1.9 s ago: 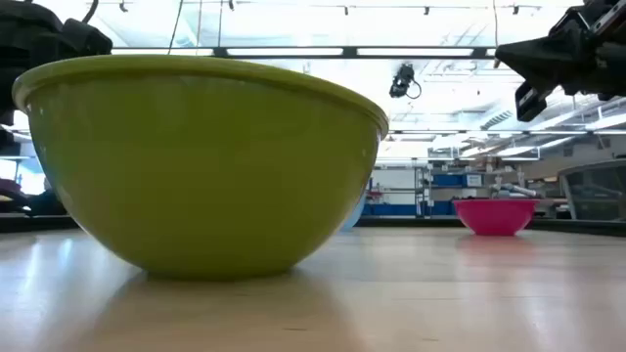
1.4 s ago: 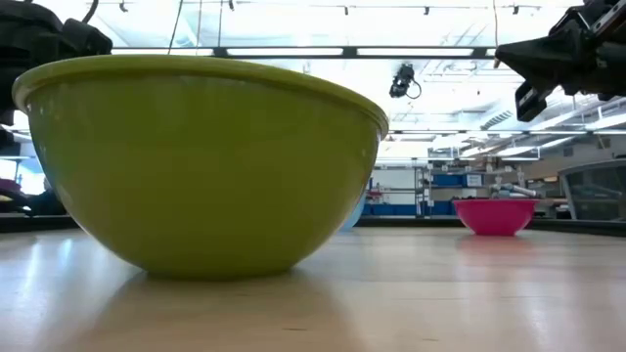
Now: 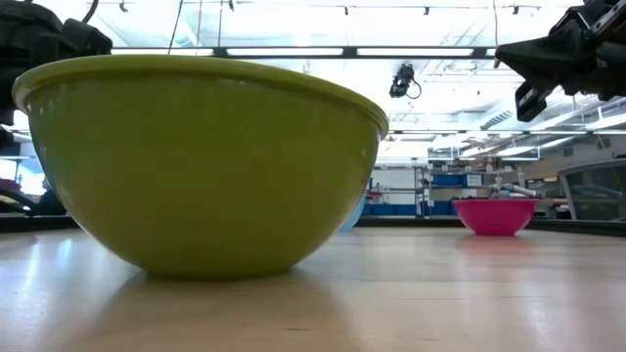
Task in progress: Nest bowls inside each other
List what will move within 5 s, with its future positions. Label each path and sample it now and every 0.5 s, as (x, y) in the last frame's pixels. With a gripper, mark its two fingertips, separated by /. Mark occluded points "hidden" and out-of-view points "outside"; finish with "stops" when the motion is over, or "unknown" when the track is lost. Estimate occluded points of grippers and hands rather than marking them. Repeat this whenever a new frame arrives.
light blue bowl: (329, 206) (329, 206) (329, 206) (329, 206) (329, 206) (329, 206) (325, 193) (304, 127) (281, 75) (257, 31) (235, 54)
robot's left gripper: (172, 103)/(171, 103) (178, 79)/(178, 77) (183, 82)/(183, 80) (215, 94)/(216, 93) (223, 106)/(230, 88) (214, 111)/(222, 95) (213, 112)/(221, 98) (213, 112)/(222, 98) (214, 111)/(221, 98) (217, 107)/(223, 92) (213, 114)/(222, 98)
robot's right gripper: (497, 53)/(495, 56) (497, 53)/(495, 56) (482, 72)/(481, 75) (456, 117)/(456, 119) (390, 136)/(391, 137) (350, 174)/(364, 182) (356, 208)/(364, 212) (346, 144)/(346, 144) (307, 101)/(307, 101) (294, 92)/(295, 94) (296, 116)/(301, 122)

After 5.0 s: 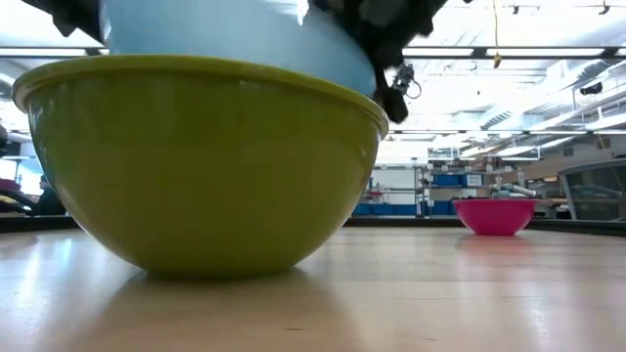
large olive-green bowl: (201, 164) (224, 170) stops
teal bowl: hidden hidden hidden hidden hidden hidden (260, 99) (280, 99) (300, 99) (311, 100) (322, 101)
robot's left gripper: (213, 114)/(222, 98) (186, 140)/(197, 127) (175, 171)/(188, 168) (165, 207)/(176, 209) (195, 199)/(195, 199) (235, 137)/(235, 137) (256, 112)/(255, 112) (279, 128)/(279, 128) (307, 116)/(307, 117) (311, 138)/(310, 139) (316, 128)/(316, 130)
robot's right gripper: (296, 116)/(301, 122) (285, 94)/(307, 119) (296, 60)/(314, 82) (308, 72)/(326, 93) (330, 92)/(349, 108) (343, 100)/(360, 113) (328, 87)/(343, 102) (329, 83)/(343, 95) (337, 70)/(350, 75) (341, 67)/(352, 72) (347, 85)/(357, 90)

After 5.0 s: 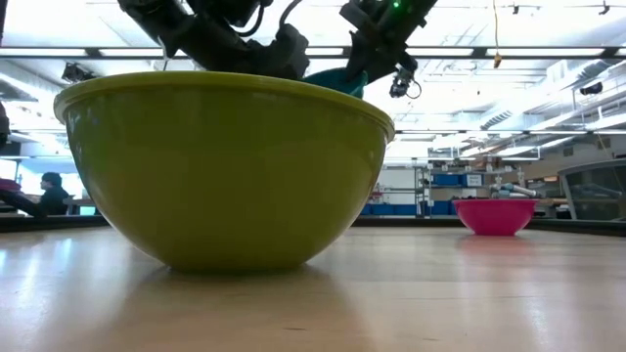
teal bowl: (322, 101) (343, 121) (306, 63) (265, 92) hidden hidden hidden hidden hidden (237, 119) hidden
robot's left gripper: (316, 128)/(316, 130) (316, 86)/(324, 91) (262, 49)/(278, 31) (239, 78)/(257, 60) (182, 114)/(201, 83) outside outside outside (198, 83)/(198, 83) (246, 151)/(247, 147) (246, 139)/(256, 108)
robot's right gripper: (347, 85)/(357, 90) (370, 107)/(372, 107) (329, 87)/(330, 89) (292, 105)/(293, 107) (277, 65)/(290, 90) (354, 92)/(364, 107) (397, 100)/(408, 115) (414, 87)/(423, 101) (440, 116)/(452, 124) (471, 135)/(485, 139) (486, 172)/(504, 176)

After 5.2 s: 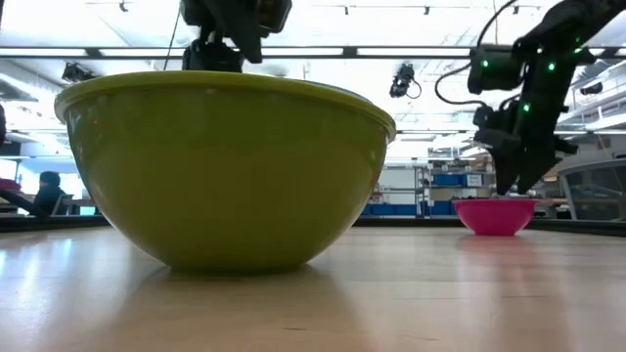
pink bowl: (495, 216) (478, 206) (407, 138) (300, 55) hidden hidden hidden hidden hidden hidden hidden
robot's left gripper: (249, 115)/(261, 82) (249, 118)/(267, 92) (225, 103)/(237, 83) (227, 95)/(230, 79) (226, 92)/(226, 77) outside outside (221, 56)/(220, 56) (206, 62)/(206, 61) (195, 72)/(195, 72) (184, 86)/(184, 85)
robot's right gripper: (498, 193)/(518, 194) (503, 213)/(510, 214) (434, 142)/(436, 143) (320, 79)/(322, 81) (273, 110)/(292, 133) outside/(346, 25) outside outside (477, 13)/(477, 13) (491, 48)/(491, 48) (498, 62)/(498, 62)

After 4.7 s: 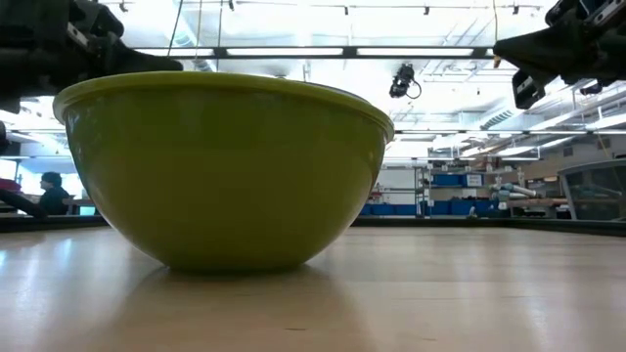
robot's left gripper: (186, 76)/(186, 76) (184, 101)/(183, 100) (179, 87)/(179, 87) (151, 68)/(150, 68) (172, 104)/(172, 104) stops
robot's right gripper: (494, 50)/(494, 50) (500, 63)/(499, 63) stops

